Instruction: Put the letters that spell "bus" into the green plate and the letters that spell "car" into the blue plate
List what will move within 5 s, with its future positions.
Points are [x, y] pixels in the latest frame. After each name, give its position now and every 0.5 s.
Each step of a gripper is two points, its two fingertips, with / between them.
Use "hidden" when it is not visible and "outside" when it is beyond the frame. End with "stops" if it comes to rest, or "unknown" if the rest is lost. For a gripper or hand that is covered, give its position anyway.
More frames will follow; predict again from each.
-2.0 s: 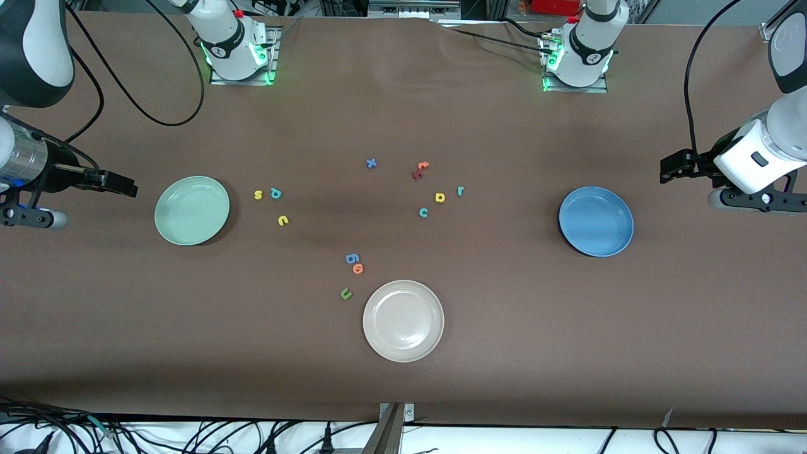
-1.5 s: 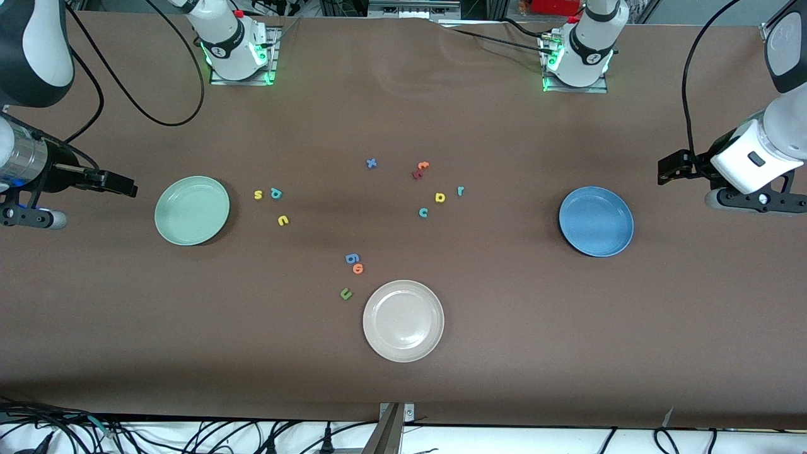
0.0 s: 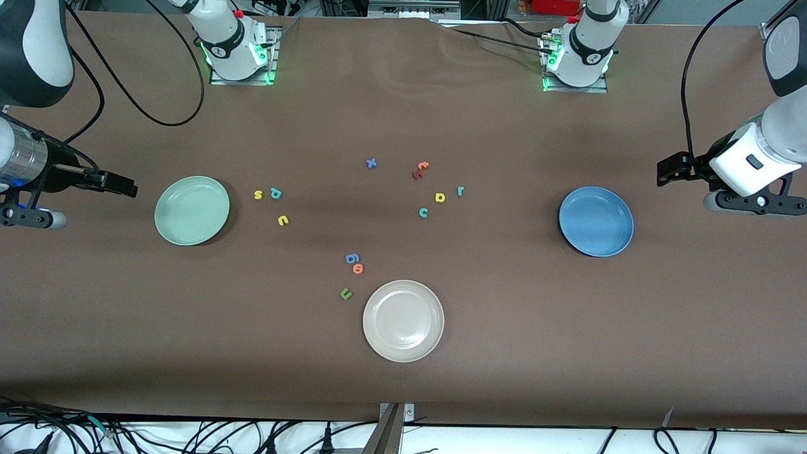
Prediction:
robot's left gripper: [659, 181]/[707, 186] [659, 181]/[707, 186] [659, 181]/[707, 186] [659, 181]/[707, 186] [659, 181]/[707, 186] [659, 181]/[707, 186] [659, 181]/[706, 186] [658, 182]/[706, 186] [639, 180]/[682, 186] [586, 171]/[626, 183] [527, 167]/[564, 183]
robot's right gripper: [90, 185]/[134, 192] [90, 185]/[134, 192] [90, 185]/[134, 192] [90, 185]/[134, 192] [90, 185]/[134, 192] [90, 185]/[134, 192] [90, 185]/[134, 192] [94, 186]/[137, 193] [128, 201]/[171, 205] [187, 219]/[227, 225] [239, 229]/[275, 229]

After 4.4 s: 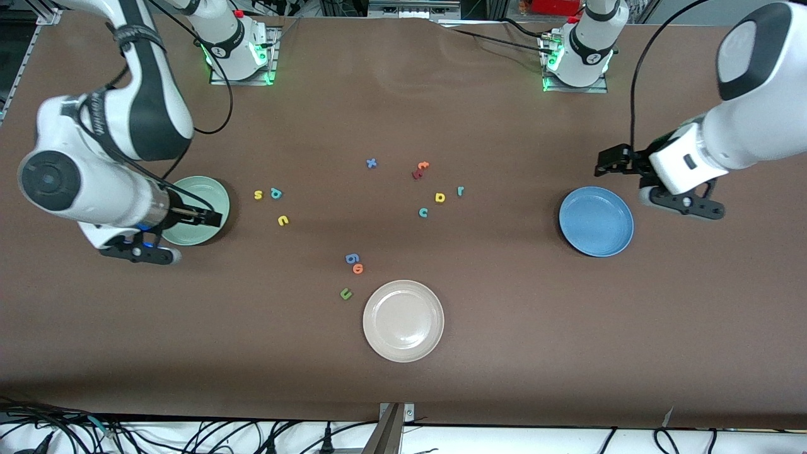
robot's left gripper: [595, 172]/[636, 183] [533, 165]/[570, 181] [494, 169]/[530, 186] [461, 170]/[496, 181] [446, 167]/[479, 174] [444, 181]/[475, 188] [447, 183]/[474, 189] [448, 183]/[472, 187] [448, 183]/[464, 186] [451, 185]/[462, 187] [455, 186]/[461, 187]
robot's right gripper: [176, 215]/[217, 221] [234, 229]/[271, 231] [245, 223]/[278, 217] [252, 228]/[284, 219] [262, 223]/[291, 214] [271, 222]/[290, 217] [277, 222]/[292, 218] [281, 223]/[289, 221] [227, 223]/[237, 222] [172, 215]/[181, 215] [177, 210]/[188, 210]

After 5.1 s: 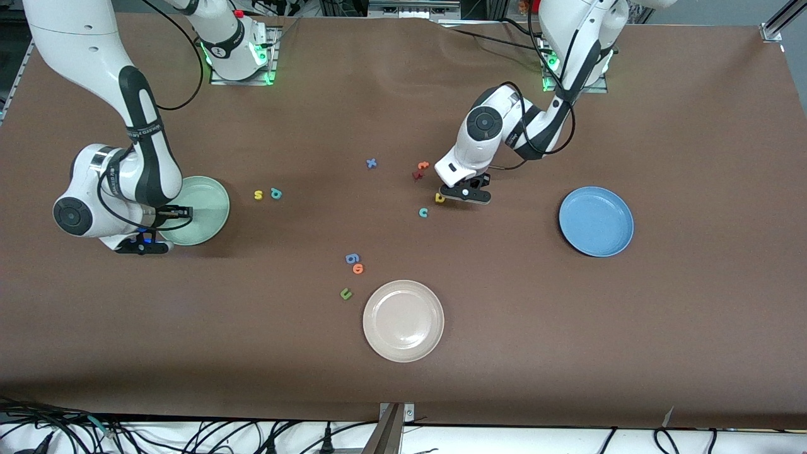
yellow letter s: [258, 194] [258, 194] [258, 194] [258, 194] [258, 194] [258, 194] [258, 194] [258, 194] [258, 194] [257, 194] [231, 195]
robot's left gripper: [455, 186]/[461, 188] [477, 200]/[483, 202] [537, 216]/[544, 219] [595, 215]/[601, 217] [590, 208]/[600, 212] [553, 204]/[582, 219] [461, 185]/[493, 197] [430, 190]/[461, 199] [427, 193]/[458, 198] [421, 189]/[452, 194] [427, 193]/[453, 197]
robot's right gripper: [174, 211]/[190, 211] [187, 211]/[220, 215] [226, 201]/[257, 208] [231, 194]/[261, 202] [235, 194]/[264, 202] [240, 194]/[267, 201] [245, 195]/[263, 200] [251, 197]/[268, 201] [255, 197]/[265, 199] [256, 198]/[263, 199] [230, 199]/[237, 200]

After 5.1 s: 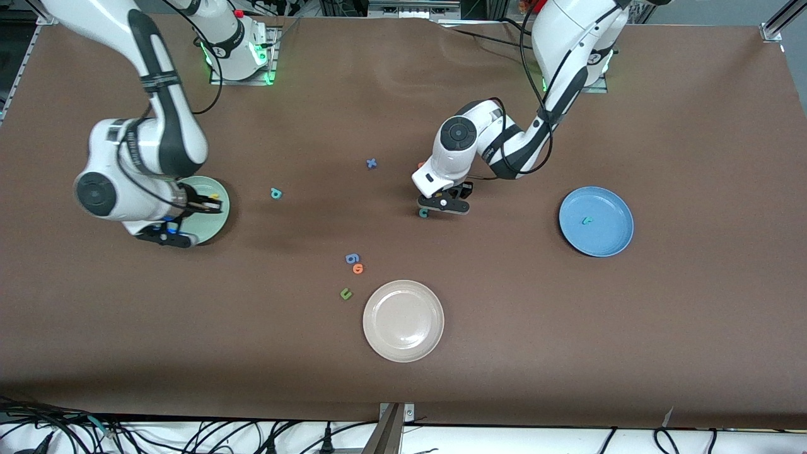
yellow letter s: [214, 197] [192, 197] [198, 199] hidden hidden hidden [198, 199] [198, 199] [198, 199] [198, 199] hidden
robot's left gripper: [429, 194]/[451, 197] [431, 196]/[446, 198] [432, 196]/[445, 198] [433, 197]/[443, 198] [458, 209]/[467, 211] [523, 220]/[532, 224] [574, 217]/[583, 223] [574, 211]/[591, 222] [538, 203]/[567, 218] [470, 190]/[501, 202] [410, 186]/[441, 197]
robot's right gripper: [211, 202]/[218, 203] [190, 201]/[196, 202] [187, 205]/[206, 207] [222, 198]/[254, 205] [253, 194]/[282, 203] [253, 185]/[280, 195] [258, 186]/[283, 196] [262, 186]/[285, 196] [265, 188]/[287, 197] [271, 191]/[281, 195] [262, 189]/[273, 193]

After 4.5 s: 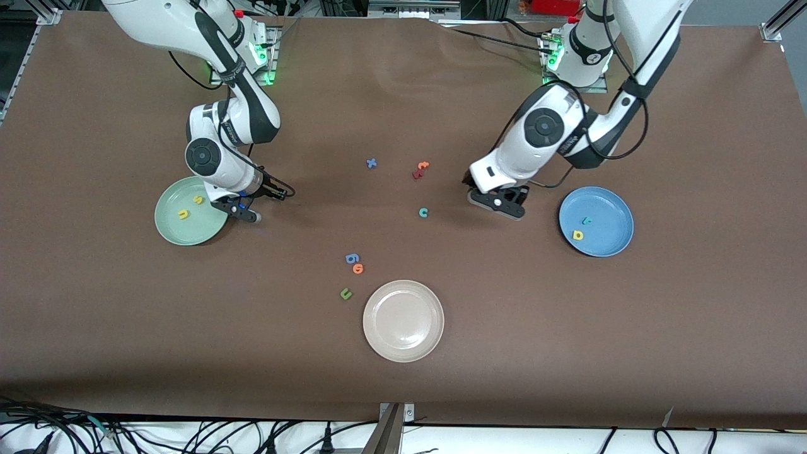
robot's left gripper: [471, 190]/[503, 202] [411, 186]/[442, 197] [408, 201]/[439, 211] [408, 203]/[437, 212] [409, 205]/[435, 213] [411, 209]/[429, 215] [413, 211]/[426, 215] [414, 212]/[425, 215] [416, 212]/[424, 215] [416, 212]/[424, 215] [447, 221]/[455, 224]
robot's right gripper: [271, 191]/[281, 195] [264, 189]/[274, 193] [204, 197]/[215, 199] [206, 201]/[217, 203] [197, 203]/[220, 207] [164, 207]/[199, 212] [134, 211]/[173, 217] [110, 208]/[152, 214] stops

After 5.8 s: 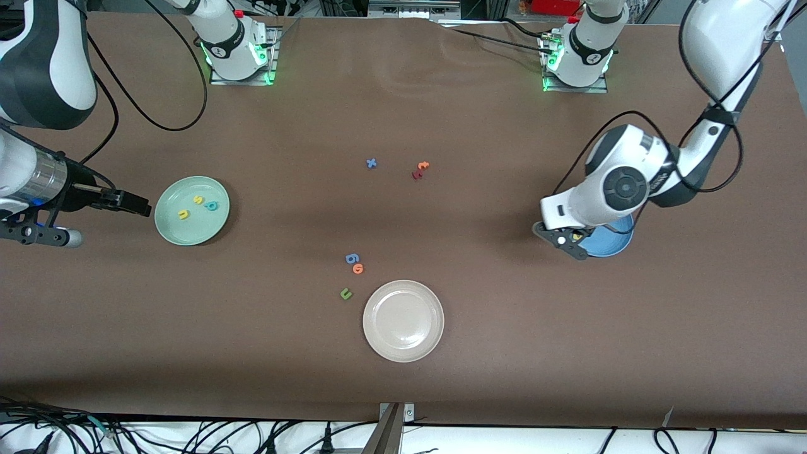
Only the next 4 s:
robot's left gripper: [551, 219]/[559, 224] [584, 216]/[592, 221] [594, 216]/[617, 230] [631, 210]/[668, 228] [654, 206]/[696, 224] [675, 205]/[721, 220] [672, 191]/[721, 203] [679, 172]/[729, 187] [674, 174]/[726, 179]

